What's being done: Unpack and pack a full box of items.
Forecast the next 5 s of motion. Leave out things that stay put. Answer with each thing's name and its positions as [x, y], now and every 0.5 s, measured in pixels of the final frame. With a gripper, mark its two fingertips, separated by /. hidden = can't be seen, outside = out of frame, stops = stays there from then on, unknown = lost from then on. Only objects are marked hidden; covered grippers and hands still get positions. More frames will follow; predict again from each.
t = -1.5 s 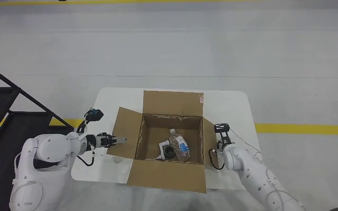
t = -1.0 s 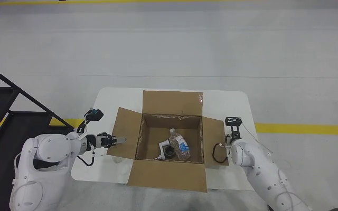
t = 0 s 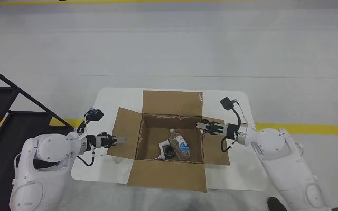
cardboard box: [170, 141] [170, 141] [170, 141] [170, 141] [170, 141] [170, 141] [170, 141] [170, 141] [170, 141] [171, 141] [179, 141]
clear plastic bottle: [180, 145] [180, 145] [180, 145] [180, 145] [180, 145] [180, 145] [180, 145] [180, 145] [180, 145] [181, 145] [187, 145]
white plastic device: [163, 150] [163, 150] [163, 150] [163, 150] [163, 150] [163, 150] [163, 150] [163, 150] [163, 150] [164, 150] [171, 149]
black hollow cylinder: [169, 152] [169, 152] [169, 152] [169, 152] [169, 152] [169, 152] [169, 152] [169, 152] [169, 152] [170, 152] [177, 151]
small metal fitting: [202, 131] [185, 133] [168, 135] [156, 141] [150, 148] [150, 146] [150, 146] [150, 146] [150, 146] [151, 146] [157, 146]
right gripper: [196, 124]/[200, 129] [181, 128]/[184, 133] [165, 132]/[167, 136] [157, 134]/[159, 138] [154, 131]/[156, 136] [159, 122]/[160, 124] [181, 127]/[182, 129] [204, 133]/[204, 135] [221, 138]/[222, 140] [221, 139]/[222, 142] [228, 138]/[230, 140]

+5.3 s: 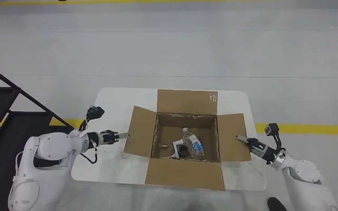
left gripper: [129, 135]/[128, 137] [130, 134]/[129, 136] [129, 133]/[128, 135] [128, 130]/[127, 132] [126, 128]/[126, 130] [127, 129]/[126, 131] [125, 126]/[125, 128] [119, 128]/[119, 130] [124, 135]/[123, 138] [136, 136]/[135, 138] [152, 137]/[151, 140]
right gripper: [236, 137]/[237, 139] [238, 132]/[239, 134] [228, 127]/[228, 132] [208, 125]/[208, 132] [194, 126]/[201, 132] [210, 105]/[212, 109] [226, 98]/[224, 103] [247, 99]/[244, 104] [250, 106]/[247, 111] [253, 112]/[251, 116] [255, 107]/[253, 112]

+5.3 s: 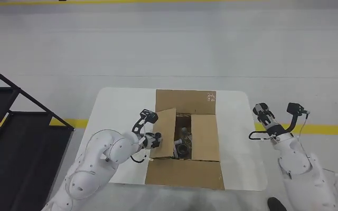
left gripper: [162, 138]/[161, 140] [162, 138]/[161, 141] [163, 135]/[162, 137] [148, 132]/[147, 134] [146, 130]/[146, 132] [146, 130]/[146, 132] [146, 130]/[146, 132] [146, 130]/[146, 132] [142, 137]/[142, 139] [134, 148]/[134, 151] [133, 158]/[133, 160]
right gripper: [257, 104]/[254, 109] [253, 103]/[251, 108] [243, 92]/[242, 97] [228, 94]/[227, 99] [224, 96]/[224, 101] [217, 98]/[216, 103] [212, 102]/[213, 102] [210, 109]/[211, 106] [206, 113]/[207, 110] [201, 114]/[203, 111] [198, 115]/[200, 112]

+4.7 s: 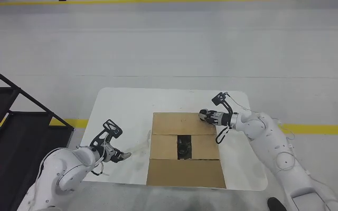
left gripper: [131, 153]/[130, 155] [134, 161]/[134, 163] [143, 178]/[143, 180] [149, 178]/[149, 180] [152, 168]/[151, 170] [154, 157]/[154, 159] [157, 146]/[156, 148] [157, 143]/[156, 145] [155, 143]/[155, 145] [154, 142]/[153, 144] [151, 141]/[151, 143]
right gripper: [199, 115]/[201, 112] [197, 115]/[199, 111] [196, 116]/[199, 112] [196, 116]/[198, 113] [199, 112]/[202, 108] [203, 106]/[206, 102] [207, 100]/[210, 97] [196, 111]/[199, 108] [188, 121]/[190, 118] [186, 127]/[188, 124] [186, 127]/[188, 124]

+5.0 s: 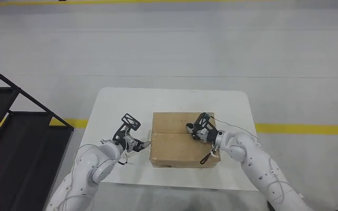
left gripper: [151, 141]/[151, 143] [146, 141]/[145, 143] [149, 143]/[149, 145] [151, 137]/[151, 139] [153, 133]/[152, 135] [157, 132]/[157, 134] [164, 130]/[163, 132] [168, 130]/[168, 132] [172, 128]/[171, 130] [182, 130]/[181, 132] [191, 136]/[190, 138]
right gripper: [186, 127]/[188, 124] [184, 132]/[186, 130] [184, 131]/[186, 128] [184, 130]/[186, 127] [183, 129]/[185, 127] [184, 128]/[186, 126] [193, 122]/[196, 119] [205, 120]/[208, 118] [208, 119]/[212, 117] [213, 118]/[217, 115] [219, 117]/[222, 115]

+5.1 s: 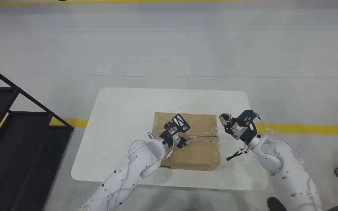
left gripper: [193, 138]/[192, 140] [177, 133]/[176, 136] [172, 130]/[171, 132] [168, 130]/[168, 132] [167, 131]/[167, 133] [167, 131]/[167, 133] [167, 131]/[167, 133] [167, 131]/[166, 133] [166, 129]/[166, 132] [165, 126]/[165, 129] [158, 120]/[158, 122]
right gripper: [220, 117]/[223, 114] [213, 119]/[216, 117] [198, 128]/[201, 125] [197, 130]/[199, 127] [196, 130]/[199, 128] [194, 133]/[197, 131] [194, 134]/[197, 131] [194, 135]/[197, 132] [201, 130]/[204, 127] [211, 121]/[215, 118] [229, 113]/[233, 112]

